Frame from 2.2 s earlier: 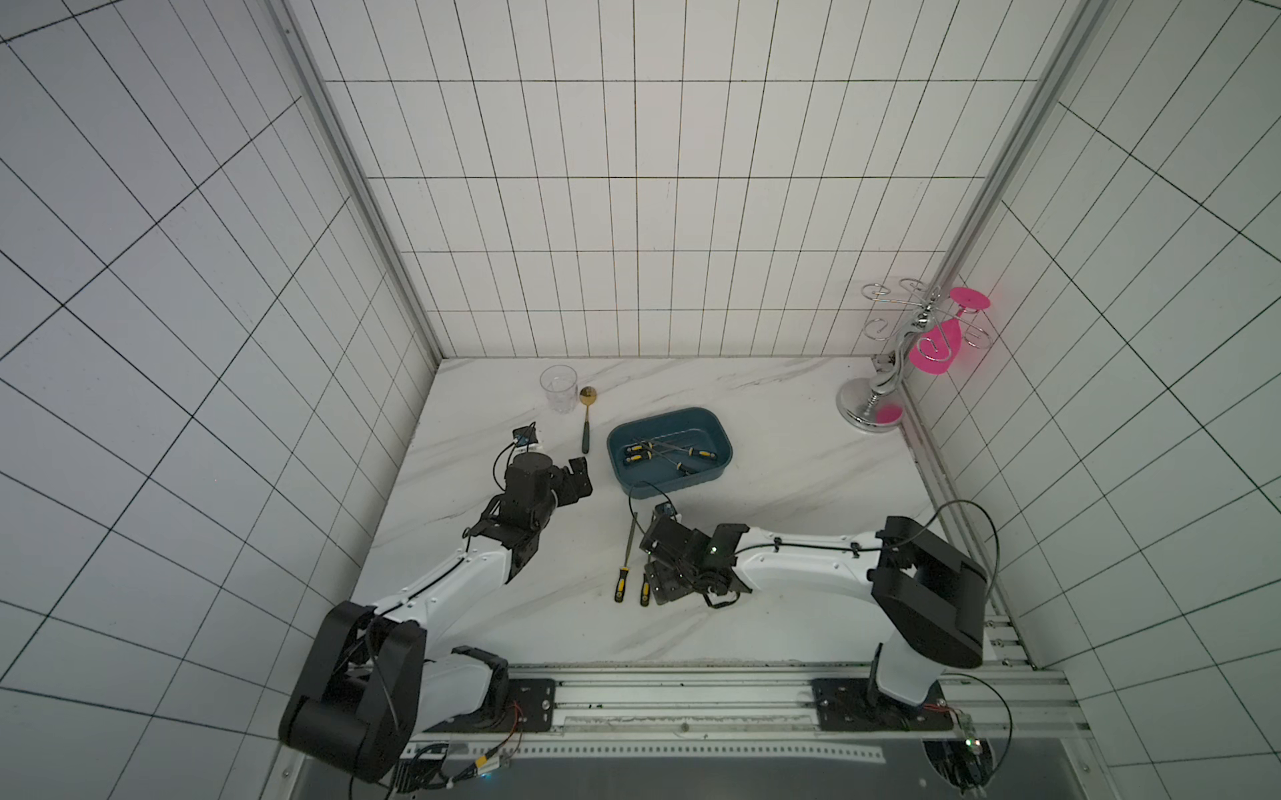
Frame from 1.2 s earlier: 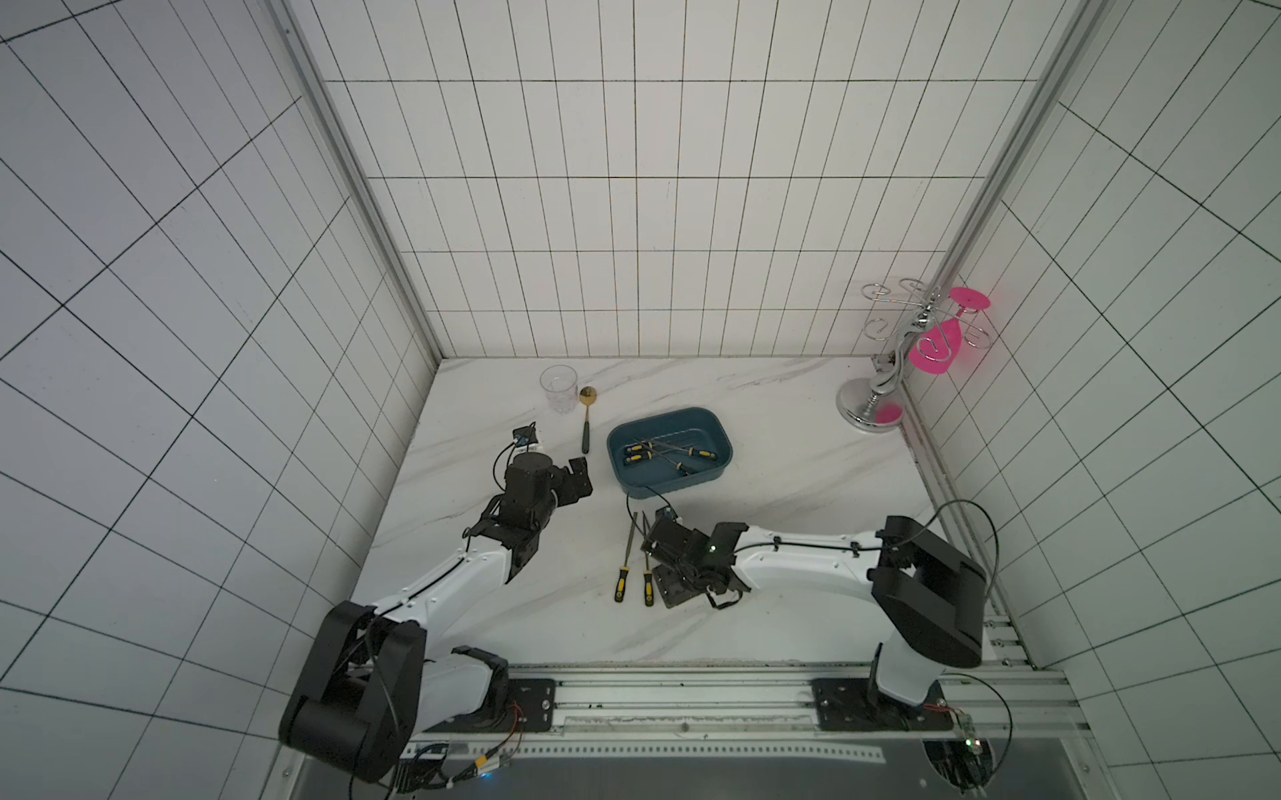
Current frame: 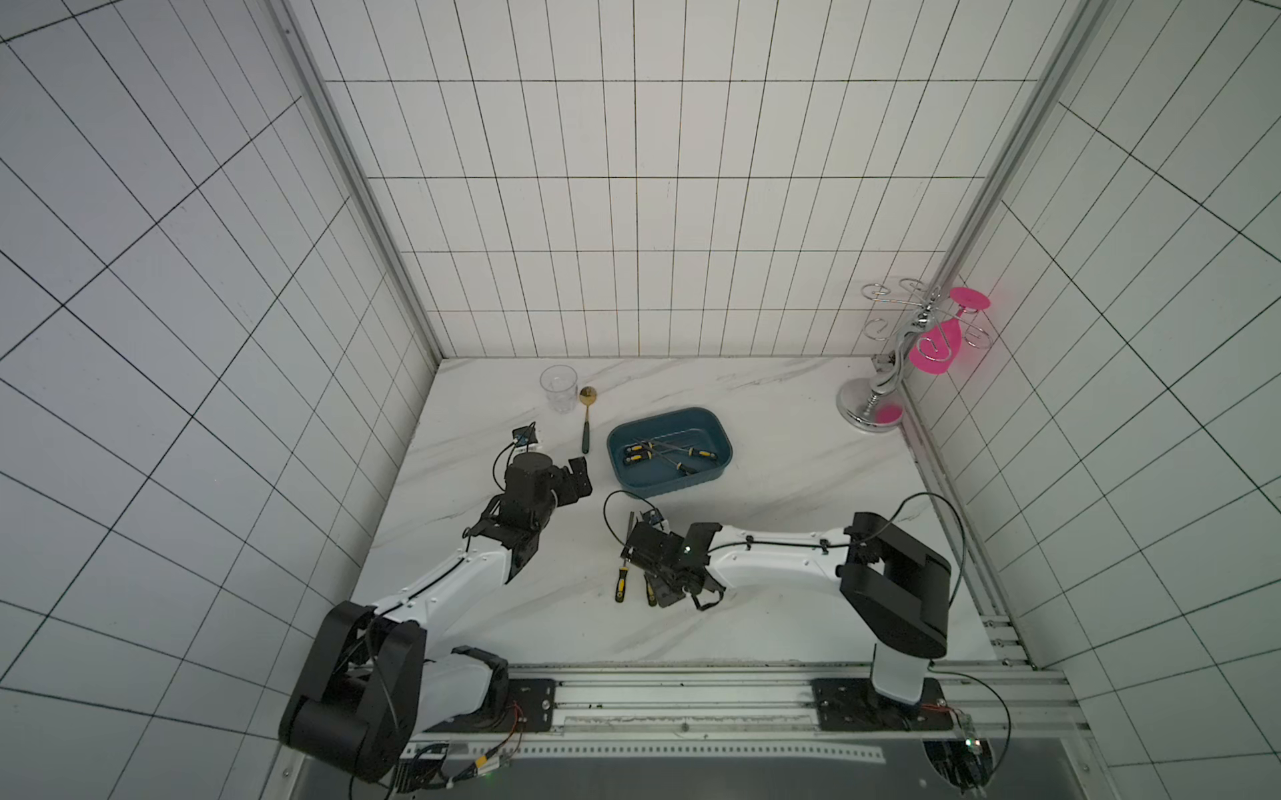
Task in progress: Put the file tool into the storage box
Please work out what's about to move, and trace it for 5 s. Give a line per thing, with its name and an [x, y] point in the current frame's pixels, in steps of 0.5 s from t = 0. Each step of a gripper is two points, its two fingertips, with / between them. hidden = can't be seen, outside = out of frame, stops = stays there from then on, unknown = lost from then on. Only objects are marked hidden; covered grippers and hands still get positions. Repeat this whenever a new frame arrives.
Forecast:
file with black-yellow handle: [653, 558] [665, 541] [684, 509] [685, 479] [680, 456] stops
robot's left gripper: [540, 472]/[584, 461] [540, 472]/[584, 461] [539, 470]/[583, 459] [534, 467]/[579, 454] [536, 467]/[579, 454] [540, 468]/[583, 455] [543, 468]/[586, 456] [551, 472]/[594, 462] [550, 470]/[593, 459] [573, 471]/[614, 465] [576, 473]/[618, 468]
robot's right gripper: [669, 580]/[675, 577] [685, 565]/[692, 562] [699, 522]/[705, 517] [699, 489]/[702, 482] [700, 465]/[702, 459] [694, 463]/[702, 443] [698, 436]/[734, 399] [730, 477]/[775, 459] [688, 549]/[723, 537] [646, 576]/[680, 558] [641, 587]/[675, 567]

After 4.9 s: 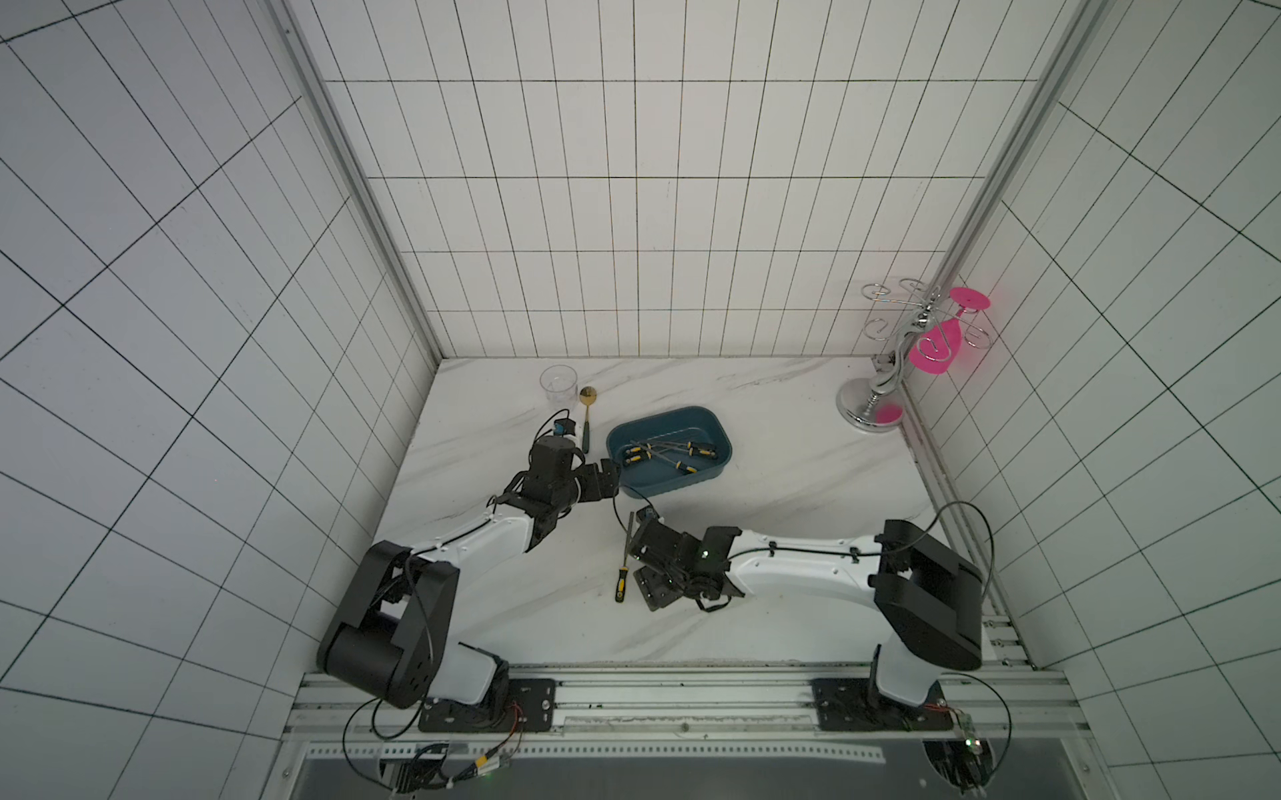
file with black-yellow handle: [644, 560] [644, 560] [644, 560] [644, 560] hidden hidden hidden hidden [692, 503] [684, 461] [679, 450]
robot's left gripper: [578, 473]/[620, 468] [549, 481]/[594, 468] [553, 542]/[598, 529] [552, 544]/[597, 531] [551, 544]/[595, 530] [551, 544]/[595, 530] [552, 544]/[596, 531] [553, 545]/[596, 532] [556, 545]/[600, 533] [558, 534]/[602, 524] [565, 503]/[608, 491]
robot's right gripper: [642, 586]/[675, 566] [653, 583]/[684, 566] [677, 571]/[708, 558] [641, 585]/[669, 570] [642, 591]/[668, 576] [647, 588]/[665, 578] [667, 580]/[673, 577] [697, 558]/[702, 554] [709, 519]/[713, 513] [695, 471]/[697, 465] [692, 459]/[693, 454]

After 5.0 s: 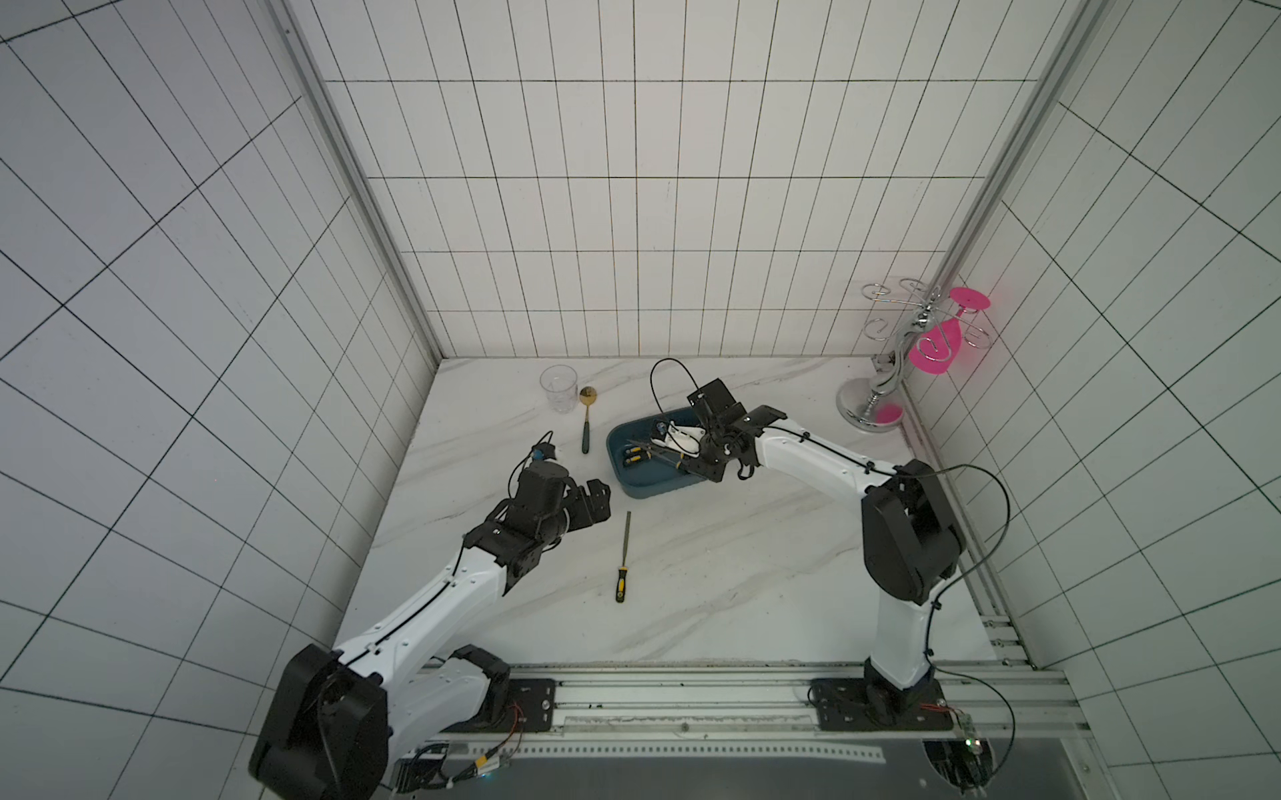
robot's left gripper: [565, 502]/[608, 490] [564, 513]/[607, 501] [553, 518]/[596, 504] [543, 519]/[585, 505] [540, 518]/[583, 503] stops
robot's right gripper: [690, 459]/[692, 453] [692, 459]/[701, 434] [705, 424]/[743, 392] [712, 487]/[749, 481] [663, 559]/[702, 546] [622, 576]/[661, 558] [615, 582]/[654, 561] [639, 578]/[676, 557] [632, 584]/[664, 566] [633, 590]/[664, 572] [640, 586]/[656, 576]

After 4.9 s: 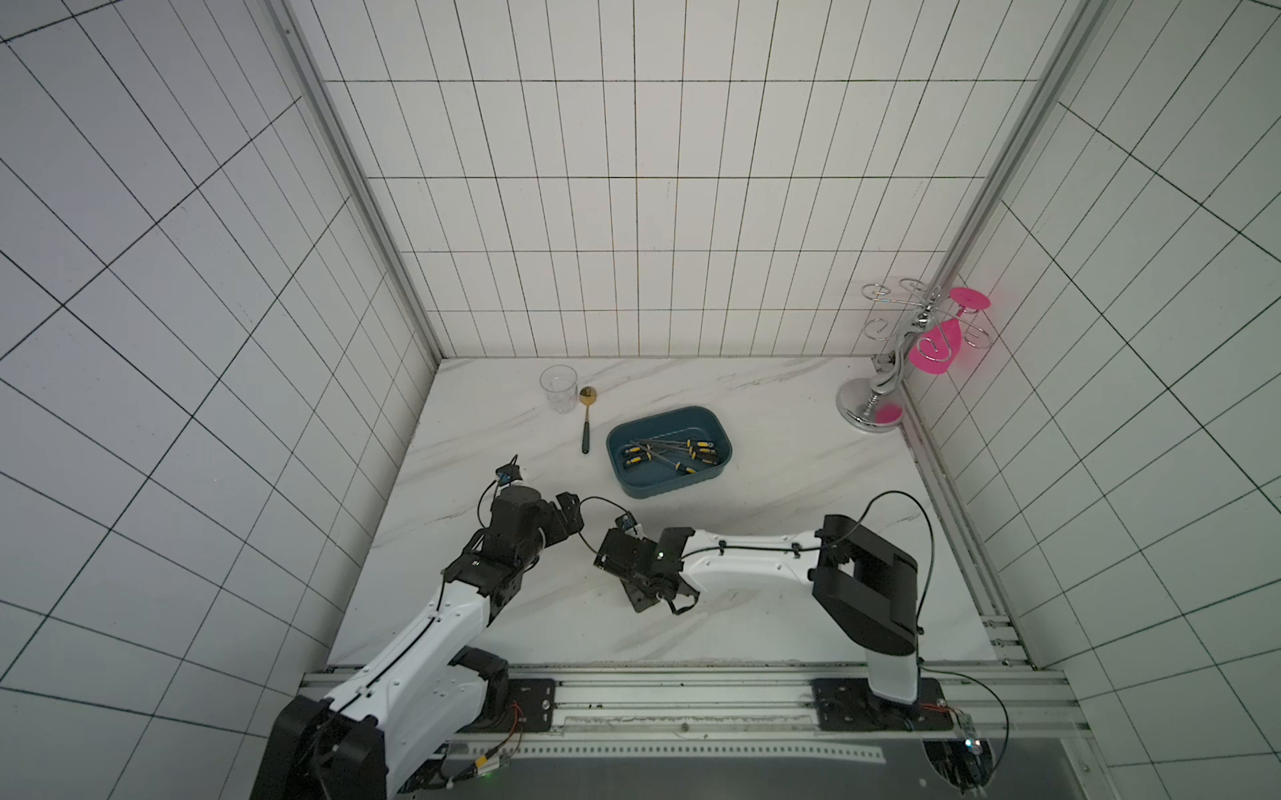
file with black-yellow handle: hidden hidden hidden [669, 499] [669, 486] [659, 456] [659, 458] [671, 458] stops
robot's left gripper: [534, 517]/[577, 499] [534, 517]/[576, 499] [534, 517]/[576, 499] [535, 516]/[577, 498] [534, 516]/[576, 497] [534, 516]/[576, 498] [534, 516]/[576, 498] [534, 517]/[575, 499] [510, 485]/[555, 469] [474, 477]/[525, 460] [480, 469]/[530, 456]
robot's right gripper: [637, 588]/[657, 576] [655, 575]/[661, 571] [672, 564]/[678, 560] [686, 526]/[691, 520] [691, 504]/[695, 498] [685, 468]/[688, 462] [685, 466]/[687, 461] [684, 468]/[705, 427] [775, 410]/[830, 393] [838, 453]/[892, 457] [851, 446]/[904, 456]

